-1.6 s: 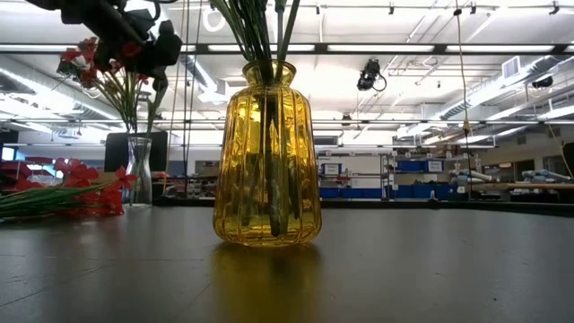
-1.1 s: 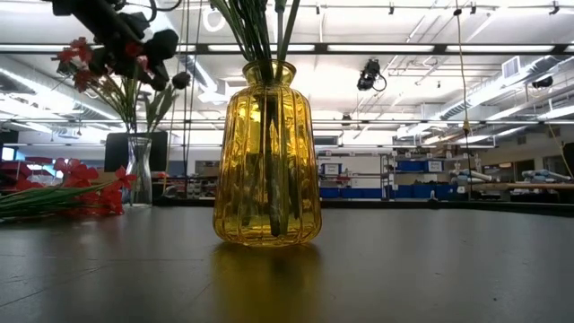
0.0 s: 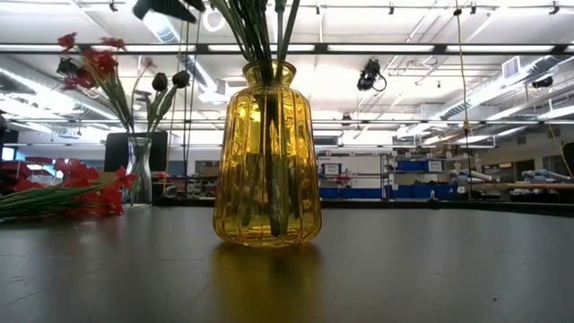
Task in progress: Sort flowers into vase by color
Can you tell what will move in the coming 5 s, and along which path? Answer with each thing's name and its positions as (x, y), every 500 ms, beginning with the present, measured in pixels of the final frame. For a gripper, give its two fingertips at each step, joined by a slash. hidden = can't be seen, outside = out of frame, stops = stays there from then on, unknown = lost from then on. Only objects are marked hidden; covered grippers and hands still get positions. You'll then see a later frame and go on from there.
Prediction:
red flower bunch: (59, 194) (59, 194) (59, 194) (59, 194) (59, 194) (59, 194) (62, 196) (90, 180) (118, 163) (183, 123) (203, 80)
robot's left gripper: (193, 20)/(201, 9) (180, 60)/(194, 54) (178, 60)/(194, 52) (136, 91)/(157, 89) (43, 159)/(103, 159) outside/(74, 202) (21, 212)/(55, 211) (50, 208)/(55, 208) (104, 178)/(107, 177) (201, 128)/(202, 126) (221, 73)/(222, 72)

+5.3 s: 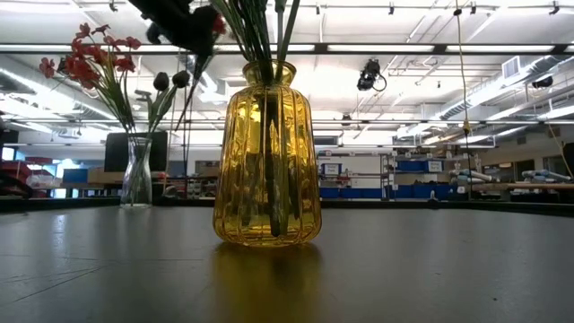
red flower bunch: (199, 56) (181, 41) (168, 53) (160, 63) (158, 71) (159, 92) (160, 110) stops
red flower bunch: (106, 97) (106, 97) (106, 98) (107, 99) (107, 100) (107, 102) (105, 101) (99, 87) (92, 75) (83, 65) (76, 57)
robot's left gripper: (208, 52)/(210, 52) (184, 34)/(185, 34) (166, 42)/(167, 42) (162, 57)/(163, 57) (157, 64)/(160, 63) (145, 75)/(161, 71) (149, 91)/(170, 80) (164, 70)/(178, 52) (158, 15)/outside (185, 36)/(198, 30) (177, 34)/(191, 25)

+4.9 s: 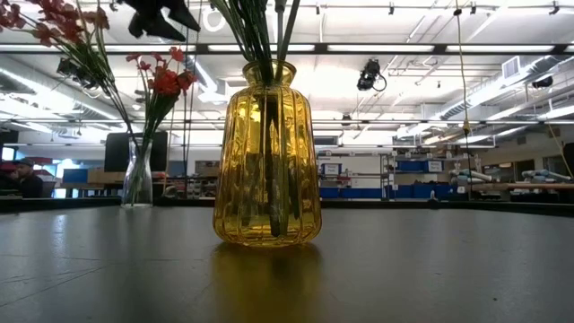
robot's left gripper: (184, 39)/(198, 29) outside (117, 8)/(125, 4) outside outside outside (146, 43)/(146, 43) (94, 45)/(94, 45) (93, 53)/(93, 53) (141, 59)/(141, 59) outside

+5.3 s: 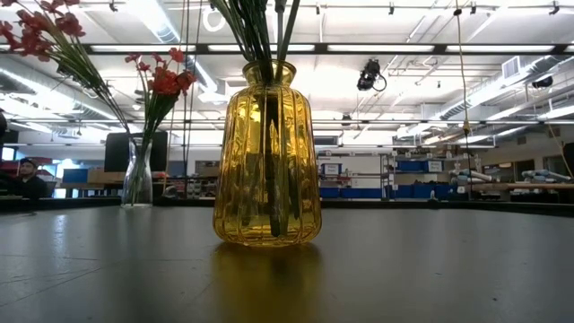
red flower bunch: (66, 61) (66, 61) (67, 62) (84, 76) (108, 96) stops
robot's left gripper: outside outside outside (77, 50)/(77, 50) (102, 32)/(103, 32) (163, 12)/(163, 12) outside outside outside (157, 46)/(147, 34) (156, 87)/(148, 78)

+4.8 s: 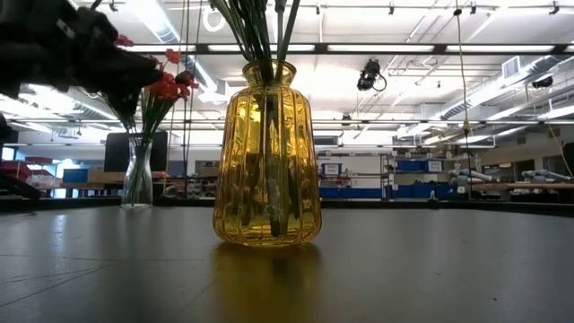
robot's left gripper: (162, 73)/(156, 63) (148, 94)/(139, 85) (145, 78)/(135, 69) (142, 84)/(137, 79) (141, 77)/(139, 76) stops
robot's right gripper: outside outside outside outside outside outside outside outside outside (457, 48)/(456, 49) (449, 70)/(448, 71)

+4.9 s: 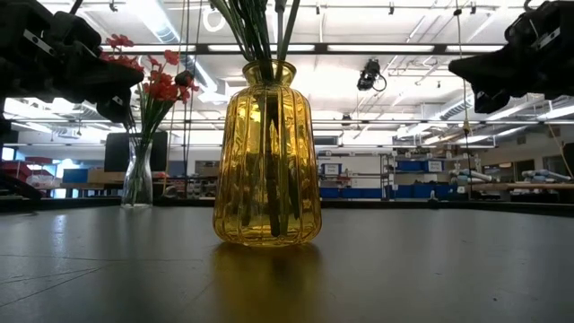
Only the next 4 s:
robot's right gripper: (449, 66)/(449, 66) (449, 88)/(448, 88) stops

